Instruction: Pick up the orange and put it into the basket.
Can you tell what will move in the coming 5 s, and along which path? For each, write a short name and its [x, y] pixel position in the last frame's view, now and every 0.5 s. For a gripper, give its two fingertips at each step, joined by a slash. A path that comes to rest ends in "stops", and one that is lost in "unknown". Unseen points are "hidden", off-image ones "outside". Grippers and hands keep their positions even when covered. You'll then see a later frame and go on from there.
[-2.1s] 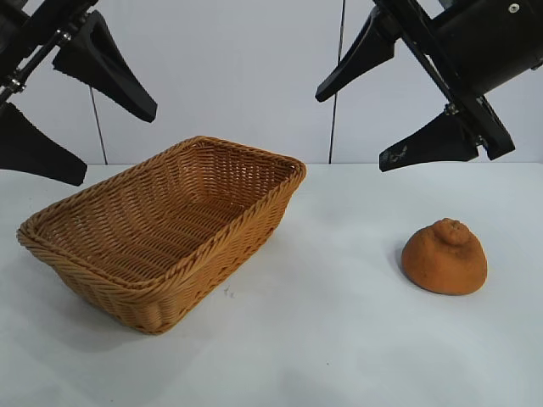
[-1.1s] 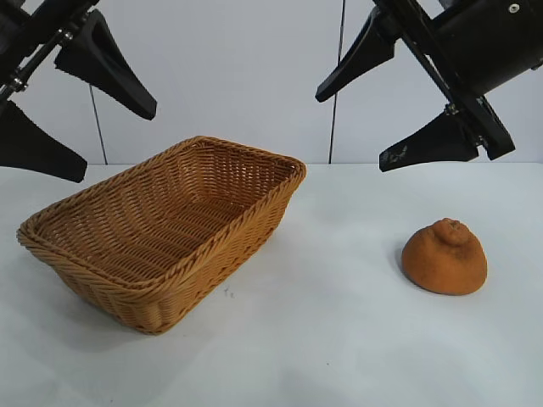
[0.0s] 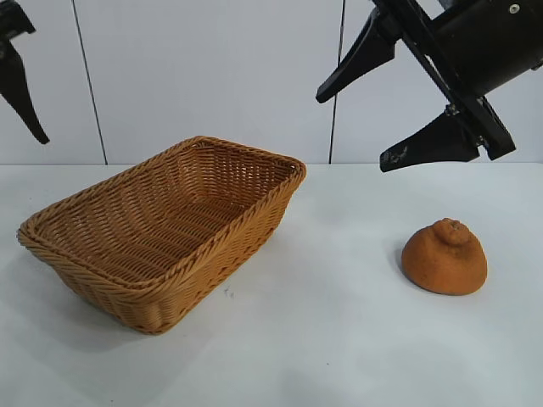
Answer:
brown wicker basket: [162, 231] [162, 231] [166, 231] [181, 224] [197, 207] [212, 224] [219, 241] [227, 255] [232, 265] stops
robot's left gripper: outside/[24, 156] [26, 265]/[85, 227] [53, 322]/[105, 287] [88, 302]/[96, 296] [89, 214]/[96, 210] [93, 230]/[100, 227] [95, 233]/[102, 231] [118, 276]/[125, 274] [109, 232]/[152, 220] [25, 134]/[72, 136] outside

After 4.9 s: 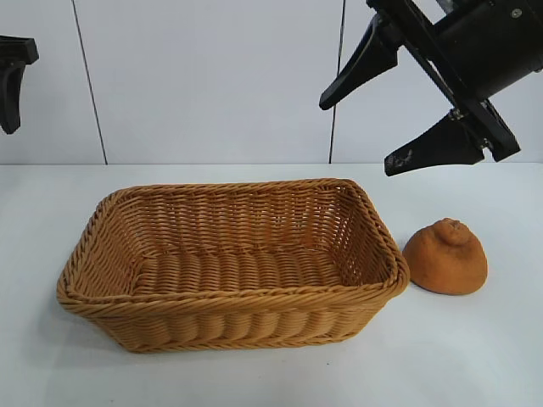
orange with knobby top: [444, 258] [444, 258] [444, 258] [444, 258] [444, 258] [444, 258] [444, 258] [449, 247] [447, 179] [354, 129] [302, 157]
robot's right gripper: [338, 129]/[377, 167] [338, 129]/[378, 167] [338, 129]/[378, 168] [344, 131]/[386, 165] [445, 118]/[499, 130] [474, 176]/[526, 191] [442, 252]/[487, 266] [463, 261]/[465, 262] [475, 157]/[478, 158] [395, 102]/[397, 103] [232, 166]/[235, 166]

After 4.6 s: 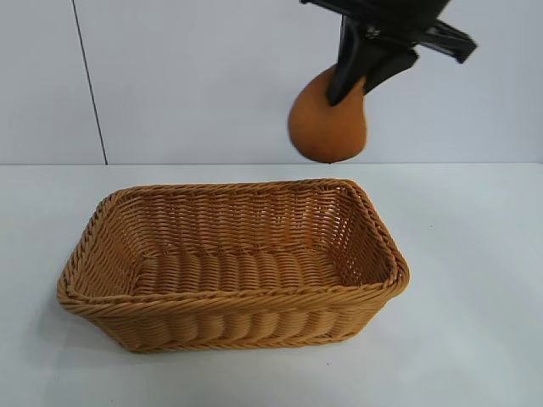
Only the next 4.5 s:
orange with knobby top: [328, 115] [292, 173] [256, 231] [236, 263] stops
robot's right gripper: [338, 107]/[340, 108] [225, 209]/[228, 209] [221, 250]/[239, 250] [237, 150]/[283, 145] [335, 97]/[378, 95] [473, 89]/[518, 91] [514, 111]/outside outside stops

